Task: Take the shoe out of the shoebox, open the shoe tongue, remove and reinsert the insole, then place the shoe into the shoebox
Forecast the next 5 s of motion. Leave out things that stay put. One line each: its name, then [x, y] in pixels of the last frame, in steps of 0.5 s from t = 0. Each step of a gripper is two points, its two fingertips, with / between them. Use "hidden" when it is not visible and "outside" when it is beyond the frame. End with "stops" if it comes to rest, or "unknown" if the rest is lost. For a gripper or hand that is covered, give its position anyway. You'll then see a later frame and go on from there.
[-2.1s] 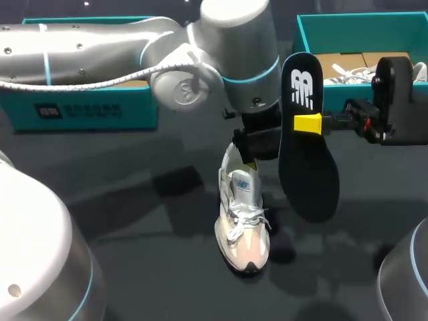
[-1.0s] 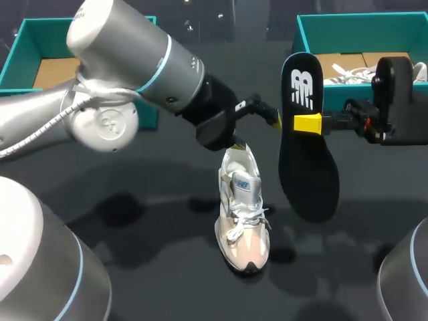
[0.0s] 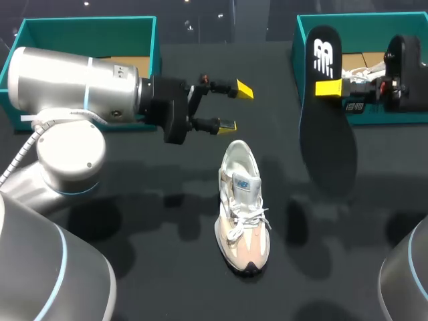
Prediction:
black and blue insole: [327, 115] [325, 109] [321, 106] [316, 103] [293, 105] [282, 102] [277, 98] [275, 98] [275, 98] [269, 98] [249, 100]
robot's left gripper: [251, 98]/[236, 126] [248, 98]/[235, 126] [246, 82]/[238, 113] [247, 84]/[239, 115] [252, 80]/[245, 111] [259, 84]/[255, 104] [266, 88]/[263, 102] [272, 89]/[269, 100] [275, 94]/[274, 95] [272, 94]/[271, 96] [246, 98]/[246, 100]
robot's right gripper: [314, 90]/[314, 91] [313, 86]/[312, 86] [307, 77]/[306, 78] [303, 75]/[303, 76] [278, 81]/[278, 83] [271, 79]/[271, 80] [266, 77]/[266, 79] [263, 78]/[263, 79] [262, 79]/[262, 80] [269, 73]/[267, 84] [294, 77]/[286, 107]

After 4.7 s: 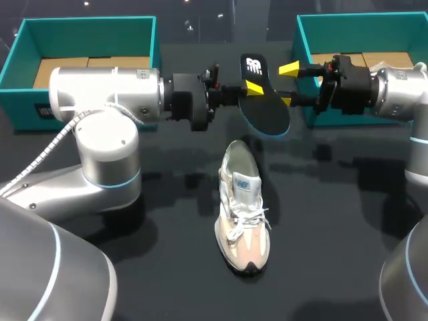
black and blue insole: [262, 98] [239, 102] [235, 92] [231, 81] [232, 69] [234, 78] [236, 88] [239, 100] [241, 105] stops
robot's left gripper: [261, 94]/[261, 96] [238, 99]/[238, 101] [234, 95]/[234, 97] [232, 91]/[232, 94] [233, 78]/[233, 80] [231, 79]/[232, 80] [238, 86]/[239, 85] [241, 94]/[242, 93] [243, 99]/[243, 97] stops
robot's right gripper: [279, 74]/[275, 93] [299, 80]/[291, 109] [299, 80]/[291, 109] [299, 80]/[291, 109] [299, 80]/[291, 109] [299, 80]/[291, 110] [299, 80]/[291, 110] [299, 80]/[291, 110] [299, 75]/[296, 104] [295, 60]/[303, 89] [275, 45]/[299, 71]

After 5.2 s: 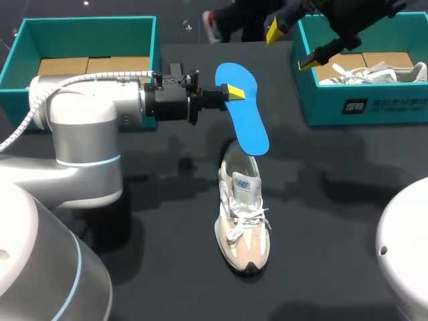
black and blue insole: [243, 108] [243, 108] [243, 108] [243, 108] [243, 108] [243, 108] [243, 108] [243, 108] [242, 106] [241, 102] [240, 98]
robot's right gripper: [266, 44]/[295, 66] [235, 48]/[275, 61] [205, 56]/[251, 59] [197, 63]/[244, 59] [196, 57]/[244, 54] [222, 50]/[269, 55] [253, 42]/[295, 57] [272, 49]/[305, 72] [282, 57]/[302, 87] [288, 64]/[294, 97] [291, 68]/[291, 102]

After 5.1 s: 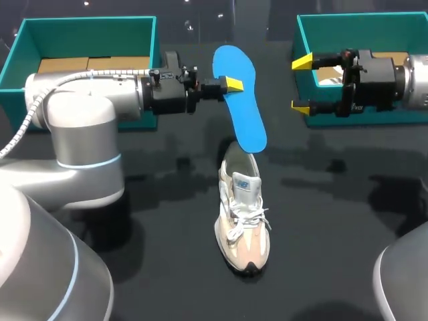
black and blue insole: [240, 97] [231, 78] [227, 65] [230, 66] [236, 71] [235, 73] [236, 77] [237, 79] [242, 80] [249, 81] [255, 81]
robot's left gripper: [242, 88]/[242, 87] [234, 75]/[234, 74] [230, 74]/[231, 75] [233, 80]/[233, 82] [236, 82]/[236, 84] [234, 74]/[235, 77] [236, 76]/[236, 78] [237, 77]/[237, 80] [241, 82]/[241, 84] [250, 79]/[249, 81] [258, 78]/[257, 80]
robot's right gripper: [291, 69]/[291, 103] [295, 72]/[291, 105] [295, 71]/[291, 105] [294, 71]/[291, 105] [294, 71]/[291, 105] [294, 71]/[291, 105] [294, 71]/[291, 104] [294, 71]/[291, 104] [287, 72]/[286, 105] [274, 76]/[274, 108] [265, 86]/[265, 100]

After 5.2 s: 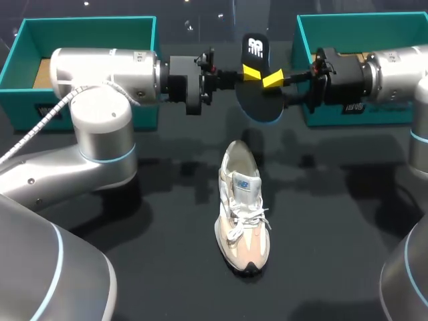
black and blue insole: [258, 82] [260, 82] [261, 83] [261, 84] [261, 85] [262, 84] [269, 83] [268, 79] [267, 78] [264, 80] [259, 84]
robot's left gripper: [260, 79]/[259, 81] [261, 79]/[261, 81] [262, 81]/[262, 82] [263, 82]/[262, 84] [263, 82]/[263, 84] [262, 82]/[261, 86] [241, 73]/[235, 105] [233, 69]/[224, 108] [211, 82]/[201, 122] [207, 91]/[195, 130] [202, 113]/[194, 146]
robot's right gripper: [262, 86]/[262, 99] [256, 88]/[256, 94] [255, 93]/[255, 95] [255, 93]/[255, 95] [255, 91]/[255, 101] [255, 95]/[255, 97] [264, 95]/[264, 96] [265, 95]/[264, 96] [260, 90]/[260, 90] [260, 93]/[260, 94] [252, 101]/[252, 101]

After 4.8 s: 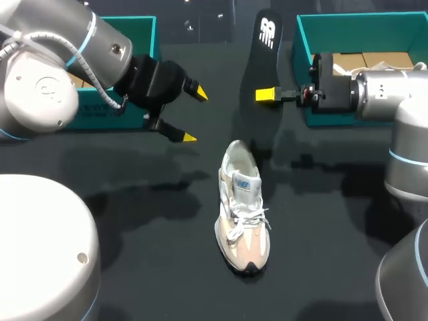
black and blue insole: [261, 82] [256, 87] [250, 92] [245, 97] [244, 102] [243, 107] [244, 108] [245, 110] [245, 111] [242, 107] [240, 109]
robot's left gripper: [203, 103]/[193, 139] [204, 123]/[197, 156] [204, 134]/[197, 166] [211, 143]/[202, 173] [214, 147]/[206, 177] [216, 152]/[209, 181] [219, 155]/[212, 183] stops
robot's right gripper: [255, 97]/[255, 97] [249, 105]/[249, 105] [245, 110]/[245, 110] [237, 115]/[237, 115] [234, 120]/[234, 119] [234, 126]/[234, 126] [235, 128]/[235, 128] [237, 130]/[237, 129] [237, 130]/[237, 130] [234, 127]/[234, 127] [232, 132]/[232, 131]

